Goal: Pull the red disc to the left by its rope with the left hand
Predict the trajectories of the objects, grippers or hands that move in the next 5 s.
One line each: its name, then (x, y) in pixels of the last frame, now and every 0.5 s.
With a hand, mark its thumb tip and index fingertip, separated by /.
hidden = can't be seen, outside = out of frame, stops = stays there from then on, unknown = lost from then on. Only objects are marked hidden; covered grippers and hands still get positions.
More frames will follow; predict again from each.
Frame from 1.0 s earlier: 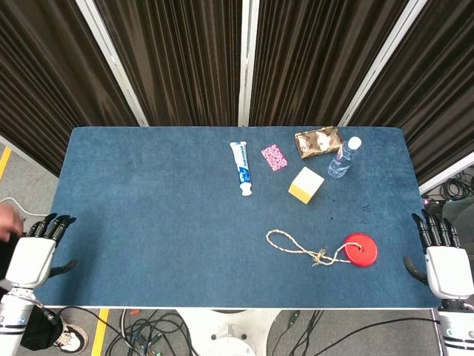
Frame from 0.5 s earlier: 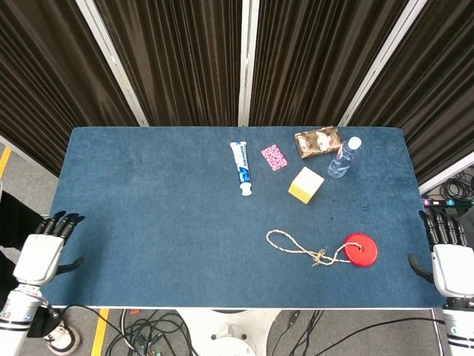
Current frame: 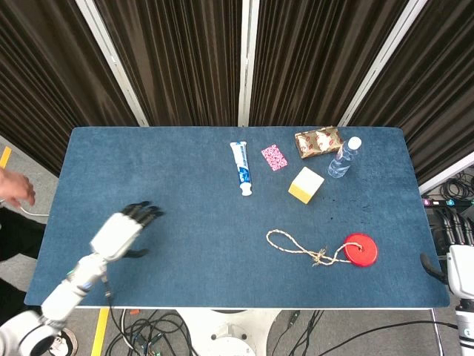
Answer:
red disc: (361, 249) (361, 249) (361, 249) (361, 249) (360, 249) (359, 249) (348, 249) (288, 244) (172, 231) (141, 227) (141, 227)
knotted beige rope: (313, 248) (313, 248) (313, 248) (313, 248) (311, 247) (305, 243) (293, 242) (234, 232) (113, 214) (102, 216) (117, 230)
left robot hand: (147, 251)/(164, 213) (209, 252)/(235, 222) (237, 258)/(268, 233) (248, 265)/(280, 244) (252, 260)/(283, 240) (247, 254)/(276, 237) (240, 248)/(256, 237) (180, 236)/(191, 224) (64, 217)/(68, 205) (73, 211)/(79, 199) (118, 237)/(130, 196)
right robot hand: (422, 254)/(435, 211) (438, 258)/(455, 213) outside outside outside outside outside (442, 256)/(463, 214) (426, 251)/(447, 210) (421, 251)/(437, 211) (422, 251)/(441, 210)
human hand: (18, 205)/(33, 203) outside (6, 191)/(15, 191) (13, 180)/(23, 179) (18, 193)/(30, 193) outside (5, 193)/(16, 192) (13, 189)/(25, 189) (11, 232)/(15, 229) (2, 237)/(6, 234) (5, 191)/(14, 189)

